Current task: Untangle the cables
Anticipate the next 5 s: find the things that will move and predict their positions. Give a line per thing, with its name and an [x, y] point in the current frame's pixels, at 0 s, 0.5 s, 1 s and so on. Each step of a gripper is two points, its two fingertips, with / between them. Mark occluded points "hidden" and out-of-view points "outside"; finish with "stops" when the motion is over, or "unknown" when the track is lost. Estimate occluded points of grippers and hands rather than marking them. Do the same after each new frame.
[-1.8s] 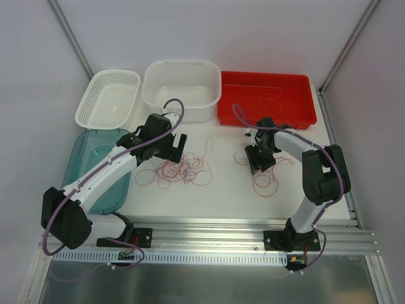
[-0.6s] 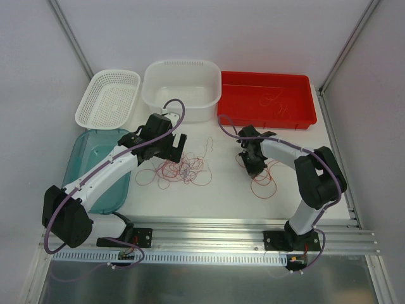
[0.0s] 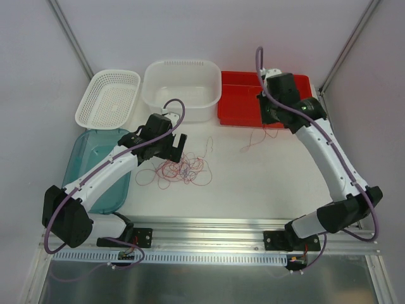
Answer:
thin orange cable: [261, 135] [267, 105] [261, 108] [254, 118] [254, 118] [255, 117] [256, 111] stops
thin orange cable: [178, 169] [178, 169] [178, 169] [178, 169] [178, 169] [178, 169] [178, 169] [178, 169] [178, 169] [178, 169] [188, 172]
short pink cable: [193, 166] [193, 166] [193, 166] [193, 166] [193, 166] [193, 166] [193, 166] [193, 166] [193, 166] [193, 166] [204, 169]
long tangled pink cable: [171, 173] [171, 173] [171, 173] [171, 173] [171, 173] [171, 173] [171, 173] [171, 173] [171, 173] [171, 173] [181, 177]
thin purple cable: [185, 171] [185, 171] [185, 171] [185, 171] [185, 171] [185, 171] [185, 171] [185, 171] [185, 171] [186, 171] [197, 177]
robot's left gripper: [158, 148]/[180, 155] [159, 148]/[180, 156] [159, 150]/[180, 157] [159, 150]/[180, 158] [159, 150]/[180, 158] [159, 150]/[180, 158] [159, 151]/[180, 158] [160, 151]/[180, 159] [160, 152]/[181, 159] [163, 156]/[183, 162] [188, 169]/[205, 171]
robot's right gripper: [265, 116]/[265, 116] [276, 65]/[276, 65] [259, 75]/[262, 74] [250, 111]/[266, 110] [251, 124]/[263, 126] [251, 126]/[253, 127] [254, 106]/[254, 106] [251, 87]/[252, 87] [248, 103]/[263, 109] [233, 141]/[251, 140] [241, 160]/[260, 157]

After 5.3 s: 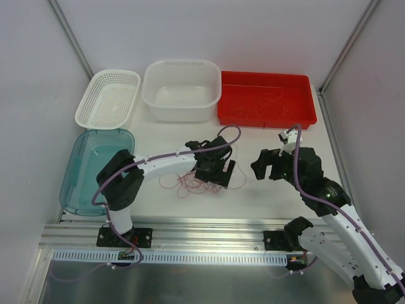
thin orange cable: [203, 177] [203, 177] [203, 176] [201, 175] [191, 158] [177, 140] [172, 139] [200, 139] [204, 138] [203, 138] [188, 149]
short pink cable: [221, 174] [221, 174] [221, 174] [219, 175] [211, 168] [198, 160] [184, 159] [197, 159] [206, 160] [212, 160] [210, 160]
long tangled pink cable: [195, 182] [196, 181] [196, 181] [196, 182] [189, 173] [178, 162] [165, 164] [186, 173] [205, 175] [219, 177] [240, 177]
thin purple cable: [213, 183] [213, 183] [213, 182] [214, 183] [206, 173] [191, 163] [175, 162] [192, 164] [206, 168] [216, 172] [225, 176]
robot's left gripper: [208, 181]/[226, 186] [188, 154]/[206, 159] [192, 158]/[201, 163] [194, 162]/[194, 162] [184, 143]/[185, 143] [153, 112]/[153, 112] [151, 111]/[152, 111] [199, 124]/[200, 124] [203, 124]/[204, 124] [193, 123]/[193, 123] [160, 125]/[161, 125]
robot's right gripper: [252, 164]/[273, 160] [247, 169]/[266, 164] [233, 172]/[251, 165] [217, 176]/[234, 171] [222, 179]/[227, 178] [242, 179]/[242, 179] [257, 171]/[262, 172] [212, 171]/[227, 160] [206, 162]/[218, 151] [214, 161]/[214, 161] [247, 170]/[247, 170]

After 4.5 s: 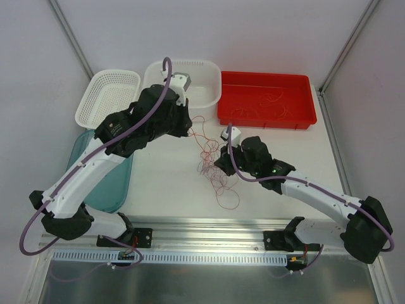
thin orange cable: [202, 137] [187, 149] [175, 158] [173, 163] [176, 163] [177, 167] [172, 172] [165, 177] [155, 178] [172, 172] [189, 168]
short pink cable: [212, 160] [210, 160] [206, 159] [204, 159] [203, 158] [199, 162] [194, 164] [215, 161] [225, 160] [228, 159] [228, 158]
long tangled pink cable: [219, 177] [242, 177] [270, 177] [266, 179] [244, 182] [234, 185] [234, 185] [236, 185] stops
thin purple cable: [216, 173] [226, 176] [251, 180] [262, 184] [255, 184] [251, 184] stops
robot's left gripper: [190, 122]/[191, 122] [159, 126]/[160, 126] [145, 138]/[146, 138] [147, 151]/[147, 151] [159, 145]/[159, 145] [161, 155]/[162, 155] [159, 162]/[159, 162] [151, 169]/[151, 169] [136, 171]/[136, 171] [161, 161]/[162, 161] [181, 153]/[181, 153]
robot's right gripper: [215, 163]/[215, 163] [250, 169]/[250, 169] [281, 149]/[281, 149] [285, 138]/[285, 138] [243, 159]/[257, 157] [199, 157]/[214, 153] [183, 170]/[195, 165] [210, 161]/[210, 161] [231, 153]/[236, 153] [208, 161]/[226, 152] [189, 168]/[202, 155]

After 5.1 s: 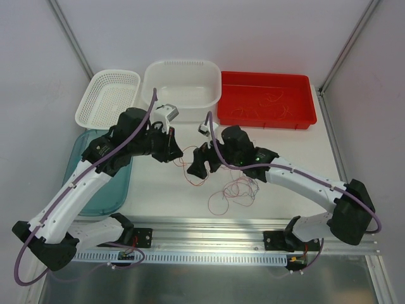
thin orange cable: [192, 168] [205, 163] [248, 124] [250, 118] [250, 113] [251, 108] stops
robot's left gripper: [183, 153]/[183, 153] [179, 147]/[188, 151] [168, 135]/[189, 144] [164, 150]/[185, 159] [164, 149]/[185, 157] [157, 154]/[179, 161] [152, 163]/[174, 167] [188, 170]/[207, 177] [218, 157]/[235, 163] [226, 150]/[236, 160] [229, 154]/[233, 162]
robot's right gripper: [188, 170]/[199, 159] [204, 159]/[204, 159] [253, 118]/[253, 118] [258, 90]/[268, 93] [266, 105]/[287, 110] [274, 148]/[297, 152] [269, 165]/[290, 167] [263, 173]/[281, 176] [259, 176]/[276, 179] stops

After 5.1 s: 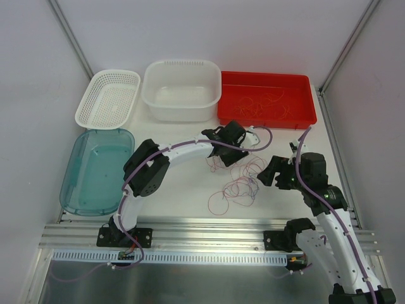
short pink cable: [228, 159] [226, 162] [223, 163] [221, 165] [218, 169] [215, 174] [207, 173] [194, 160] [184, 151] [166, 153] [163, 166]
long tangled pink cable: [239, 184] [239, 184] [239, 184] [239, 184] [239, 185] [238, 187] [237, 186] [237, 186] [237, 183] [242, 180] [246, 177]
robot's left gripper: [229, 155]/[233, 163] [229, 161]/[233, 169] [226, 162]/[230, 171] [226, 164]/[227, 166] [224, 167]/[224, 168] [222, 168]/[222, 168] [217, 169]/[217, 169] [205, 156]/[206, 157] [173, 144]/[174, 144] [153, 146]/[154, 146] [153, 156]/[153, 156]
robot's right gripper: [258, 176]/[275, 178] [258, 176]/[275, 178] [258, 176]/[275, 178] [255, 174]/[271, 177] [250, 166]/[265, 169] [238, 164]/[248, 167] [231, 163]/[234, 164] [235, 172]/[235, 172] [254, 172]/[254, 172] [290, 151]/[290, 151] [322, 121]/[322, 121]

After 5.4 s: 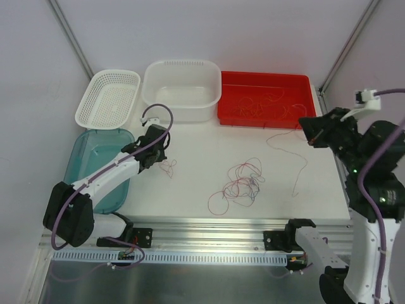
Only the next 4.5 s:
short pink cable: [166, 167] [176, 124] [185, 82] [188, 88] [189, 93] stops
long tangled pink cable: [249, 178] [246, 182] [242, 187] [242, 187] [242, 187] [242, 187] [242, 187] [244, 186] [245, 182] [240, 182]
robot's left gripper: [158, 154]/[158, 154] [163, 129]/[164, 129] [175, 71]/[176, 71] [177, 77]/[188, 77] [164, 90]/[187, 91] [158, 155]/[178, 158] [155, 166]/[175, 170] [155, 166]/[175, 170] [155, 166]/[175, 170] [163, 164]/[181, 169]
robot's right gripper: [301, 118]/[301, 118] [268, 167]/[272, 169] [260, 176]/[279, 182] [265, 177]/[285, 181] [265, 174]/[285, 179] [262, 165]/[279, 170] [263, 173]/[271, 175] [271, 174]/[271, 174] [278, 123]/[278, 123] [223, 128]/[223, 128]

